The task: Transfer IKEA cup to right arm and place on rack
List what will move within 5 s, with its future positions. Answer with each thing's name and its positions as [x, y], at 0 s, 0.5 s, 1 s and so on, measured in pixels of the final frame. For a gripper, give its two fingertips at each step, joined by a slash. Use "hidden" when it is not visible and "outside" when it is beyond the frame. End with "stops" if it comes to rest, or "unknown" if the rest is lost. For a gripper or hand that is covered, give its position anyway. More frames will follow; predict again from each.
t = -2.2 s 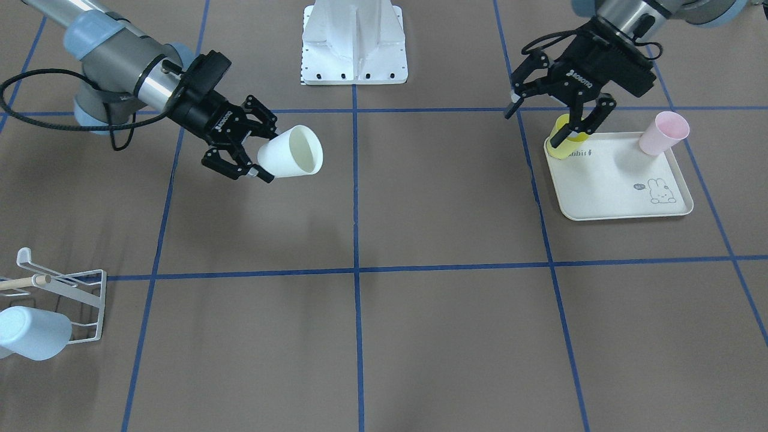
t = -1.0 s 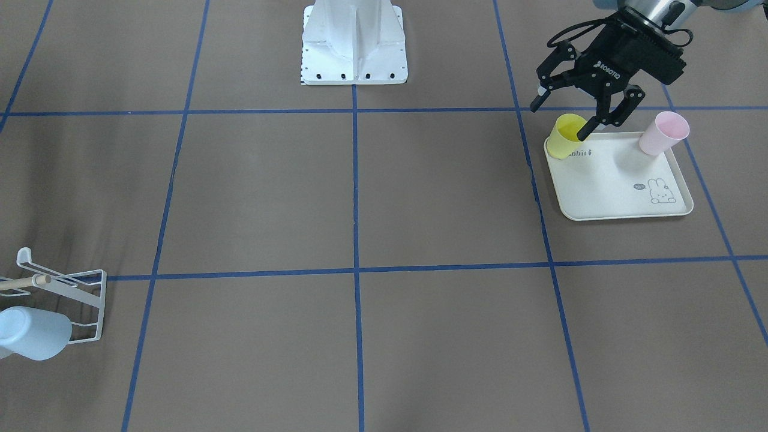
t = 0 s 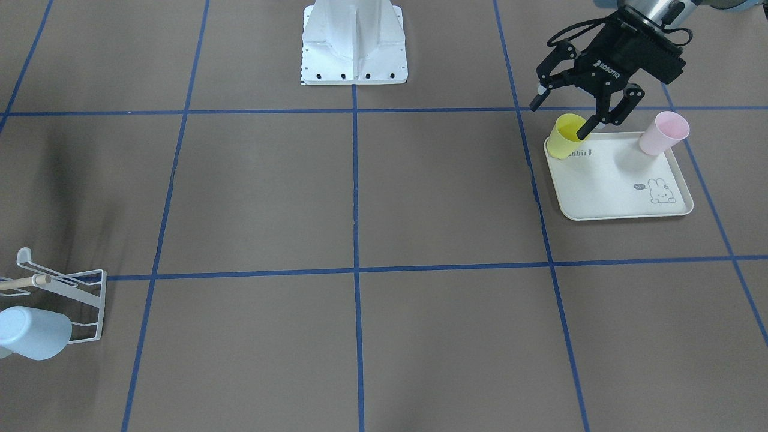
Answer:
robot's left gripper: [577, 136]/[533, 110] [574, 136]/[532, 110] [574, 137]/[531, 111] [574, 138]/[531, 112] [574, 138]/[531, 112] [573, 137]/[530, 111] [572, 136]/[530, 110] [572, 136]/[530, 111] [572, 137]/[530, 112] [576, 139]/[534, 115] [615, 149]/[570, 132]
robot's right gripper: outside outside outside outside outside outside outside outside outside outside [51, 217]/[6, 239]

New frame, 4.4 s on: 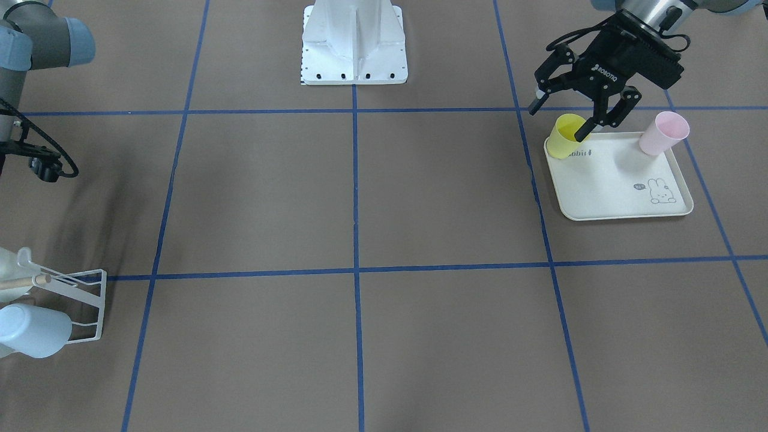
yellow cup: [566, 136] [566, 136] [566, 136] [566, 136] [566, 136] [566, 136] [566, 137] [583, 136] [580, 128] [498, 104] [426, 83]
robot's left gripper: [575, 138]/[532, 114] [610, 148]/[564, 130] [634, 145]/[589, 133] [614, 139]/[572, 129] [603, 133]/[563, 123] [606, 138]/[568, 129] [592, 142]/[578, 139] [600, 139]/[599, 139] [609, 135]/[607, 135] [520, 114]/[519, 114] [444, 90]/[443, 89]
robot's right gripper: outside [41, 220]/outside [123, 179]/[70, 207] [156, 153]/[112, 186] [158, 152]/[115, 185] [159, 152]/[117, 186] [161, 153]/[119, 186] [165, 158]/[125, 191] [201, 164]/[166, 199] [240, 153]/[211, 191] [291, 125]/[273, 165]

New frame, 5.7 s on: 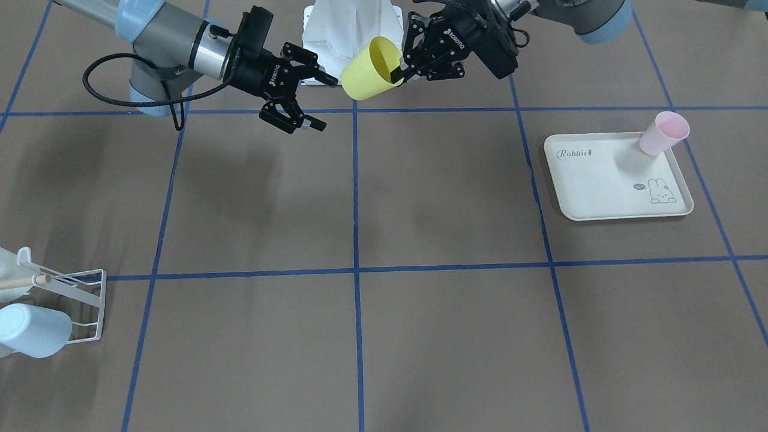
yellow cup: [371, 68] [360, 68] [351, 69] [349, 74] [347, 79] [343, 83] [315, 114] [287, 146] [241, 183] [156, 216] [93, 217]
robot's left gripper: [395, 81]/[394, 80] [382, 81]/[380, 80] [373, 80]/[371, 79] [369, 88]/[368, 87] [369, 90]/[368, 89] [369, 90]/[368, 89] [378, 95]/[360, 81] [434, 129]/[395, 104] [539, 154]/[494, 134] [607, 158]/[559, 138] [624, 156]/[574, 135]
robot's right gripper: [336, 85]/[325, 125] [342, 78]/[332, 118] [343, 75]/[333, 115] [343, 74]/[333, 114] [344, 74]/[335, 112] [346, 77]/[338, 109] [343, 83]/[336, 112] [315, 121]/[304, 150] [242, 175]/[225, 206] [119, 221]/[93, 251] outside

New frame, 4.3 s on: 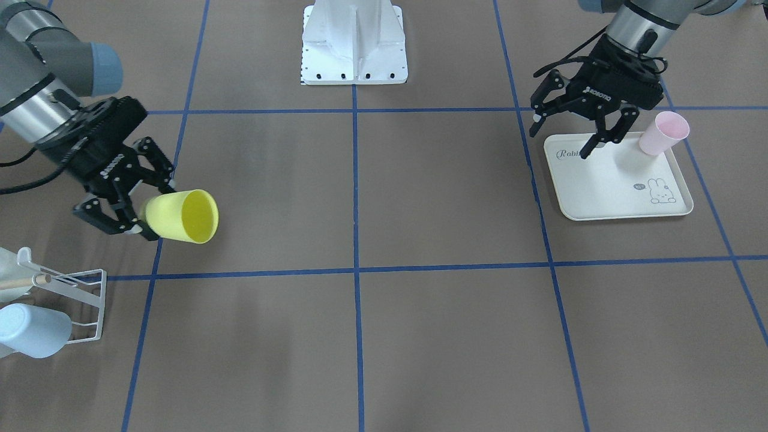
yellow cup: [181, 216] [118, 217] [55, 218] [0, 220] [3, 236] [7, 250] [15, 253] [23, 255] [31, 256] [38, 257] [42, 258]
robot's left gripper: [581, 156]/[535, 135] [624, 158]/[575, 138] [623, 155]/[574, 134] [621, 155]/[572, 134] [619, 154]/[571, 133] [618, 154]/[570, 133] [617, 154]/[569, 133] [617, 154]/[569, 133] [617, 154]/[569, 133] [624, 155]/[576, 135] [671, 150]/[621, 131]
robot's right gripper: [178, 206]/[156, 236] [26, 232]/outside outside outside outside outside outside outside outside/[11, 262] [29, 234]/[37, 257] [125, 208]/[95, 224]

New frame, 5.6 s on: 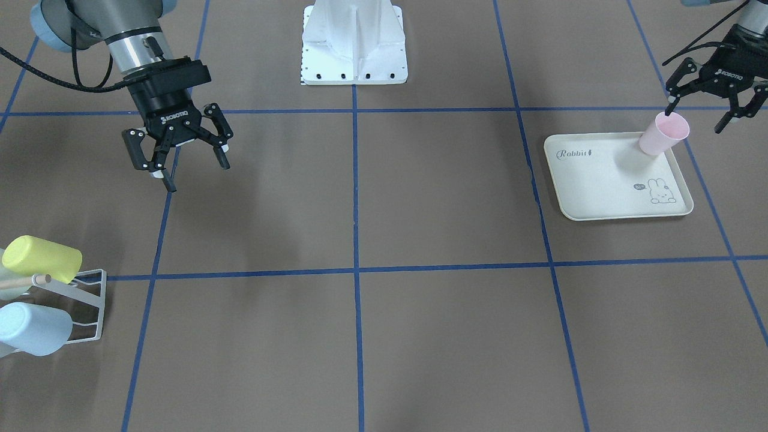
pink cup: [664, 133] [664, 133] [664, 133] [664, 133] [663, 132] [661, 129] [659, 127] [630, 113] [588, 93] [515, 72] [425, 61]
robot's left gripper: [715, 131]/[669, 115] [727, 135]/[685, 120] [727, 135]/[687, 120] [714, 146]/[676, 130] [698, 152]/[676, 142] [681, 144]/[677, 142] [674, 133]/[673, 132] [676, 141]/[674, 140] [630, 110]/[629, 109] [541, 88]/[541, 86] [432, 74]/[431, 72]
robot's right gripper: [225, 170]/[176, 191] [251, 159]/[204, 181] [253, 159]/[207, 181] [252, 163]/[206, 185] [252, 163]/[206, 185] [252, 165]/[207, 187] [253, 165]/[208, 187] [281, 161]/[238, 184] [337, 137]/[300, 165] [353, 109]/[328, 143] [373, 85]/[353, 123]

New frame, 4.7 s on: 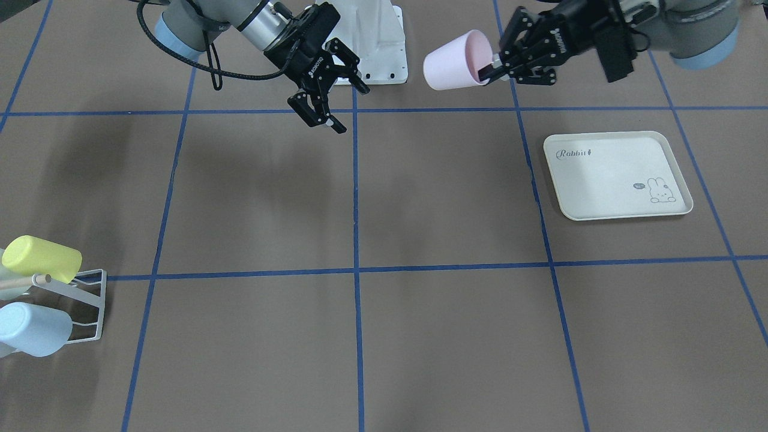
pink cup: [458, 61] [396, 61] [379, 71] [372, 81] [374, 88] [374, 91] [373, 90] [330, 120] [268, 163] [230, 190] hidden
robot's left gripper: [481, 80]/[480, 79] [413, 77]/[412, 76] [401, 90]/[400, 89] [394, 98]/[393, 97] [395, 107]/[395, 106] [395, 106]/[395, 105] [401, 109]/[391, 97] [459, 144]/[429, 111] [575, 167]/[535, 136] [679, 166]/[632, 136] [693, 165]/[646, 135]
robot's right gripper: [365, 94]/[344, 130] [375, 83]/[356, 121] [376, 79]/[358, 118] [376, 79]/[358, 117] [377, 79]/[358, 117] [376, 85]/[361, 115] [374, 88]/[361, 115] [360, 106]/[345, 133] [302, 164]/[283, 187] [160, 177]/[134, 198] outside

